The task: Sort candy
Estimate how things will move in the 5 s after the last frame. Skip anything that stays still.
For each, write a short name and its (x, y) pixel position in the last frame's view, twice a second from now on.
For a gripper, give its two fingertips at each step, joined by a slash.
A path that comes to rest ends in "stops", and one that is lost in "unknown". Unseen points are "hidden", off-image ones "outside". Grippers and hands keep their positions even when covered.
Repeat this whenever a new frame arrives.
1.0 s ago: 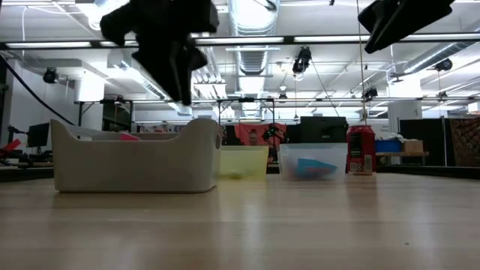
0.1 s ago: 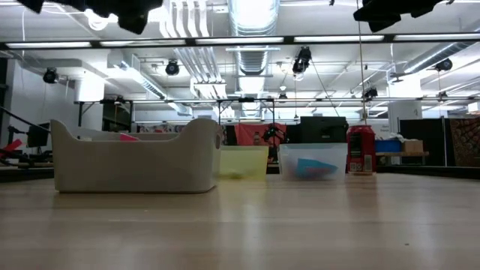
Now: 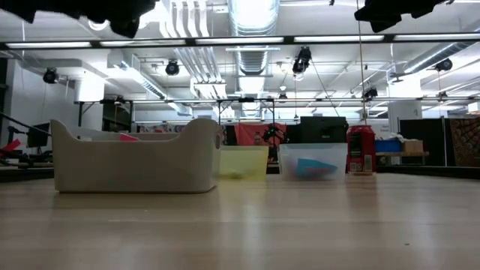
robot's left gripper: (154, 4)/(152, 2) (130, 26)/(128, 24) (114, 34)/(112, 32) (117, 51)/(115, 49) (124, 75)/(122, 74) (124, 79)/(123, 77) stops
robot's right gripper: (362, 11)/(356, 15) (367, 20)/(361, 24) (387, 27)/(382, 30) (391, 36)/(388, 39) (382, 67)/(379, 66) (378, 71)/(376, 72) (371, 77)/(370, 79) (380, 72)/(378, 73) (380, 77)/(377, 76) stops

